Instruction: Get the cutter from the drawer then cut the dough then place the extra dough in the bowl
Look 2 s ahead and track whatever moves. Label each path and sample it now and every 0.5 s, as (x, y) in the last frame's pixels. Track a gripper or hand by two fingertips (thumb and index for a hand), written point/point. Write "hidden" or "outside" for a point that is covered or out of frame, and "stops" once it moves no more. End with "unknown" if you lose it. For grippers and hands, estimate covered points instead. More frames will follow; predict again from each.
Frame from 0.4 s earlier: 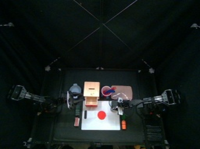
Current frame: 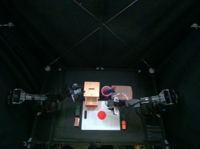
wooden drawer with red front: (92, 101) (92, 101) (92, 101) (92, 100) (92, 96)
left gripper: (83, 86)/(85, 91) (87, 81)/(91, 83) (92, 81)/(92, 83) stops
right gripper: (107, 104)/(107, 102) (96, 108)/(96, 106) (93, 109)/(93, 108) (91, 107)/(91, 106) (91, 103)/(91, 101)
hand on the left: outside (68, 148)/(68, 145) (69, 144)/(72, 137) stops

